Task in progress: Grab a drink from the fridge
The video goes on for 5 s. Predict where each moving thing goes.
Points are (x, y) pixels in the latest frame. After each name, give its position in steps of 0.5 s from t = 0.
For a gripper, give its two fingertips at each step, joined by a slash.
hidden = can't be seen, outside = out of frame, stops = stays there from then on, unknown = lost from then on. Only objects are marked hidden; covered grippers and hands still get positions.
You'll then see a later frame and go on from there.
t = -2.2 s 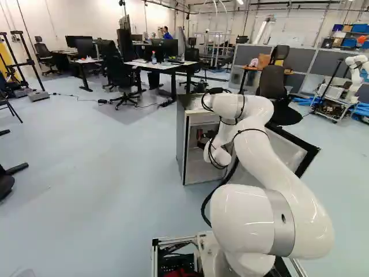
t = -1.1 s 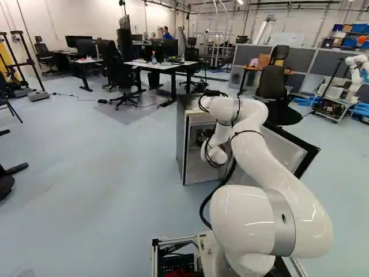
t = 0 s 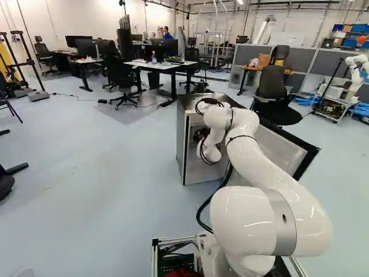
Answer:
robot's right gripper: (194, 135)/(205, 132) (194, 134)/(205, 132) (194, 134)/(205, 133) (195, 134)/(203, 133) (196, 133)/(201, 133) (197, 134)/(202, 133) (197, 134)/(203, 134) (198, 137)/(203, 136) (199, 137)/(204, 136) (200, 137)/(206, 137) (203, 137)/(209, 137)

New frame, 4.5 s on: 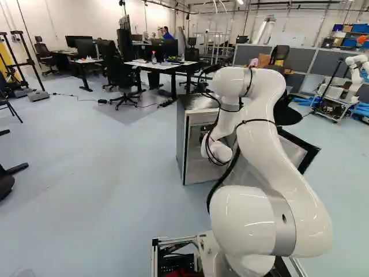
red soda can: (204, 138) (206, 138) (209, 138) (211, 137) (212, 133) (213, 129) (214, 125) (214, 120) (214, 114) (214, 108) (213, 106)
robot's right gripper: (200, 137)/(206, 137) (203, 137)/(209, 137) (205, 137)/(212, 137) (208, 137)/(215, 136) (208, 132)/(216, 132) (209, 128)/(216, 127) (210, 123)/(217, 122) (210, 116)/(217, 116) (210, 111)/(217, 110) (209, 106)/(217, 105) (209, 103)/(216, 102)

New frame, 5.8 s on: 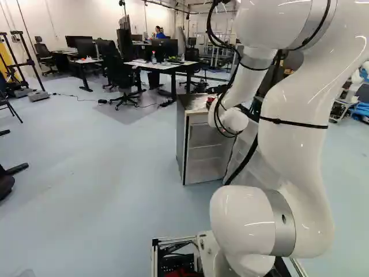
robot's right gripper: (207, 102)/(214, 101) (207, 101)/(214, 100) (206, 100)/(213, 100) (206, 101)/(213, 100) (205, 101)/(215, 100) (201, 102)/(220, 101) (202, 105)/(222, 104) (207, 104)/(228, 104) (217, 102)/(239, 102) (227, 105)/(250, 106) (237, 108)/(262, 110)

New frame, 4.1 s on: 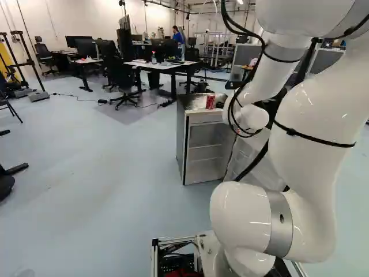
robot's right gripper: (219, 103)/(241, 103) (229, 105)/(253, 107) (239, 108)/(264, 111) (249, 110)/(274, 115) (258, 112)/(284, 119) (266, 113)/(292, 122) (272, 114)/(298, 126) (275, 117)/(300, 129) (277, 116)/(301, 129) (277, 119)/(300, 132) (274, 125)/(296, 138)

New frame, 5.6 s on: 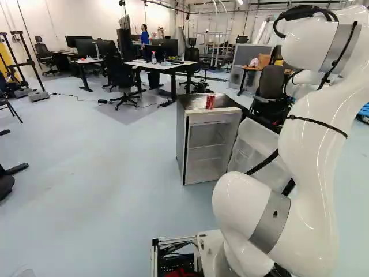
black fridge door with white lining: (267, 162) (265, 162) (264, 162) (262, 163) (259, 164) (255, 164) (249, 165) (241, 166) (235, 165) (228, 164) (223, 163)
robot's right gripper: (273, 126)/(296, 139) (272, 127)/(295, 140) (270, 128)/(293, 141) (269, 129)/(292, 142) (267, 129)/(290, 142) (264, 130)/(286, 143) (260, 131)/(283, 144) (255, 132)/(278, 145) (250, 134)/(274, 147) (245, 134)/(268, 147) (239, 135)/(263, 147)

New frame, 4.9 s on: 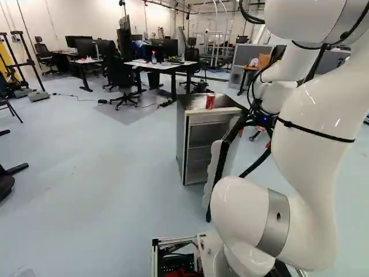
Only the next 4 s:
black fridge door with white lining: (224, 163) (220, 162) (219, 161) (217, 160) (216, 159) (215, 157) (215, 155) (214, 152) (213, 150)
robot's right gripper: (240, 135)/(264, 147) (234, 135)/(258, 147) (228, 139)/(252, 150) (223, 139)/(246, 149) (218, 136)/(241, 144) (212, 133)/(235, 140) (208, 129)/(230, 134) (204, 127)/(226, 130) (201, 124)/(222, 127)

